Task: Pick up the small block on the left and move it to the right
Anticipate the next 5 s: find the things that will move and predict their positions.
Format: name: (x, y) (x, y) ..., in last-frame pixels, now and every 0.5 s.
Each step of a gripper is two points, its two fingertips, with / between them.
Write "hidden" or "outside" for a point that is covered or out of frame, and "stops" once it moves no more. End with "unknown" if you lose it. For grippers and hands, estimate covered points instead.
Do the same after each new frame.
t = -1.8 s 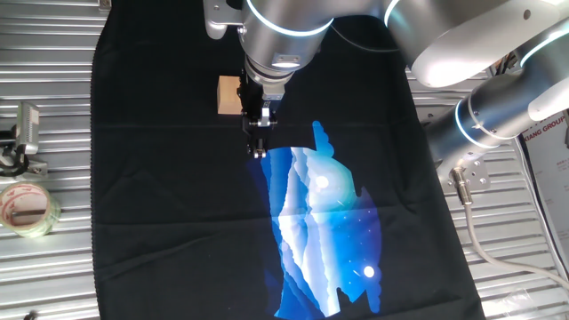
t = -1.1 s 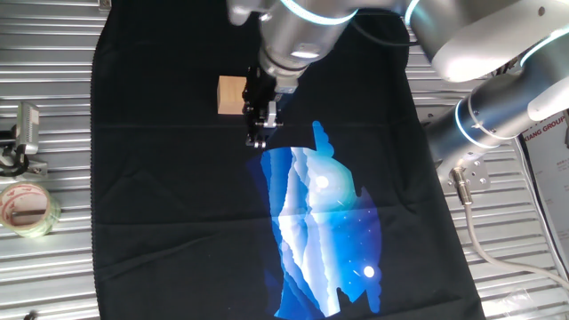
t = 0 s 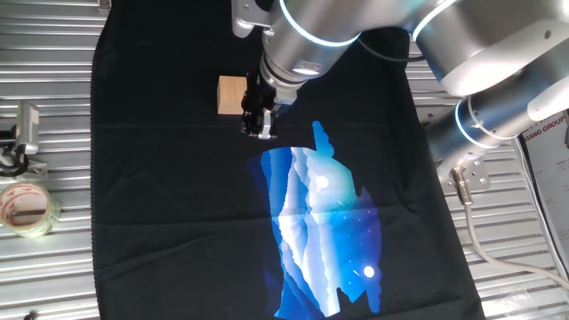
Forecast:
gripper: (244, 129)/(244, 129) (246, 129)/(246, 129) (246, 129)/(246, 129) (244, 129)/(244, 129) (246, 129)/(246, 128) (248, 135)/(246, 122) (246, 145)/(243, 112) (250, 150)/(245, 101) (252, 146)/(246, 98) (251, 138)/(244, 93) (255, 129)/(247, 86)

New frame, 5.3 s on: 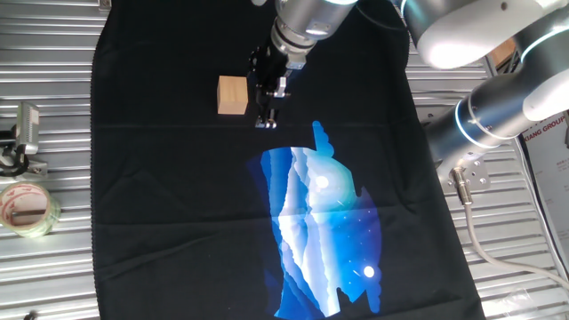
gripper: (258, 124)/(250, 81) (261, 115)/(253, 73) (261, 110)/(253, 70) stops

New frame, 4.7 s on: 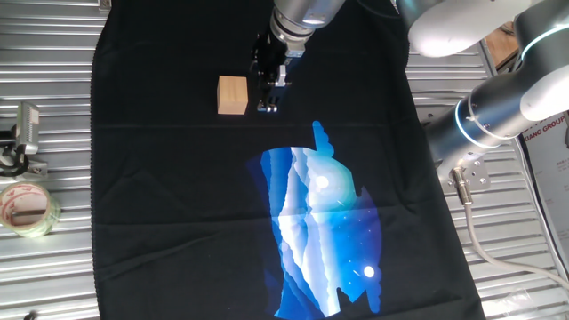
gripper: (259, 108)/(252, 74) (260, 108)/(253, 74) (261, 106)/(254, 73) (266, 102)/(258, 70) (254, 96)/(247, 64) (244, 92)/(238, 61) stops

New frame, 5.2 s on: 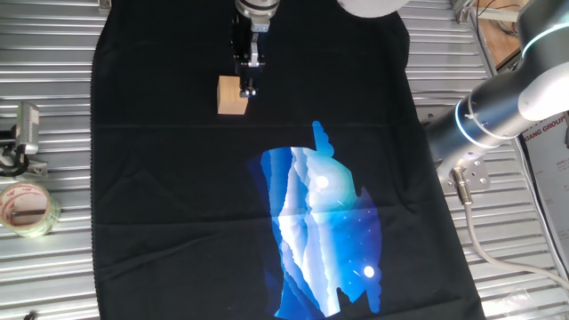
gripper: (242, 95)/(236, 64) (242, 95)/(239, 63) (239, 95)/(239, 64) (238, 92)/(238, 69) (240, 94)/(239, 64) (241, 97)/(240, 58) (240, 97)/(239, 58) (241, 97)/(240, 59) (236, 97)/(236, 60) (231, 102)/(231, 66) (231, 104)/(230, 69)

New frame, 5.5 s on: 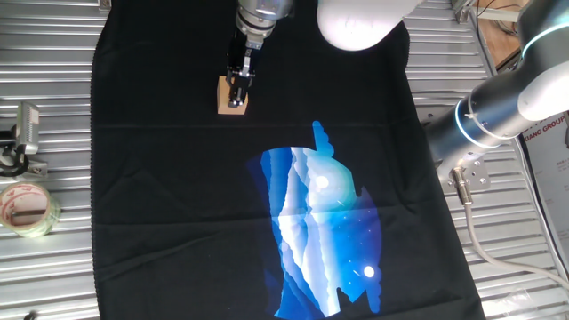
gripper: (228, 107)/(228, 72) (228, 109)/(228, 71) (225, 110)/(224, 73) (224, 110)/(223, 80) (223, 112)/(223, 83) (223, 112)/(223, 83) (223, 113)/(222, 84) (223, 112)/(223, 86) stops

